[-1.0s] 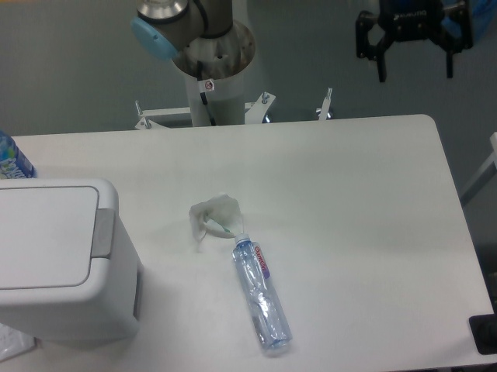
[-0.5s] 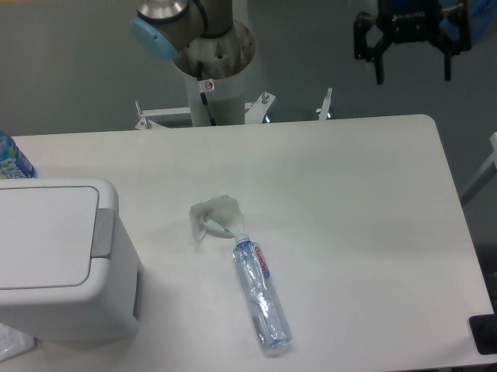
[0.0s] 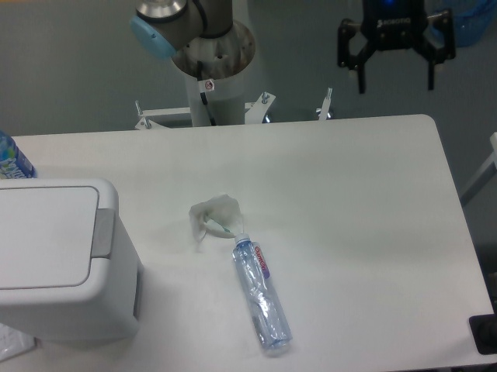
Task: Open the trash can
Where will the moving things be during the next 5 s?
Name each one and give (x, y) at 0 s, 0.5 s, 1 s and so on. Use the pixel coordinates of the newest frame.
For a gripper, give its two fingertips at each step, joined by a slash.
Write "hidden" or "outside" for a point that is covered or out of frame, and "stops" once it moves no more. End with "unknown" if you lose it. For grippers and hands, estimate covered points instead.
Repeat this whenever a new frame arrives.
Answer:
gripper: (417, 102)/(354, 105) (357, 129)/(295, 133) (283, 196)/(220, 201) (230, 230)/(167, 236) (192, 238)/(130, 244) (177, 246)/(116, 251) (173, 248)/(111, 253) (168, 250)/(107, 255) (168, 250)/(104, 255) (262, 238)/(199, 250) (345, 191)/(288, 205)

